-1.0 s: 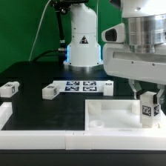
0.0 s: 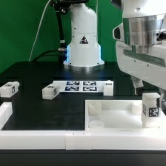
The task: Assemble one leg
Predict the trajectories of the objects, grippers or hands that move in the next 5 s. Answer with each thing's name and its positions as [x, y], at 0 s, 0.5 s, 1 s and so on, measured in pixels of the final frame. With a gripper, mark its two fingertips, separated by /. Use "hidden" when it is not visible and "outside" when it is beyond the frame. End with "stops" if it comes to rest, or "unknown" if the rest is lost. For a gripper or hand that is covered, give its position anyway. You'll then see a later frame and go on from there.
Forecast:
robot gripper: [139, 95]/[160, 108] [135, 97]/[165, 105] [133, 101]/[165, 101] [140, 101]/[162, 100] [142, 100]/[158, 102] [146, 97]/[155, 105] [146, 95]/[157, 107] [142, 98]/[160, 105] [137, 102]/[163, 103] [136, 105]/[165, 101] [142, 104]/[160, 103]

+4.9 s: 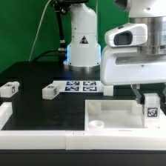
white table leg with tags: [151, 111] [150, 111] [151, 112] [152, 112] [152, 112] [152, 112] [152, 112] [151, 112] [146, 111] [137, 111] [135, 110]
white square tabletop: [123, 119] [123, 119] [123, 119] [123, 119] [123, 119] [123, 119] [123, 119] [122, 119] [118, 118] [112, 116] [110, 116]
robot gripper: [143, 104]/[161, 103] [139, 103]/[157, 106] [142, 100]/[153, 107] [139, 97]/[159, 110] [132, 99]/[165, 104] [134, 103]/[165, 100] [137, 106]/[165, 99] [141, 105]/[162, 101] [136, 104]/[155, 105] [127, 101]/[144, 106] [120, 99]/[143, 108]

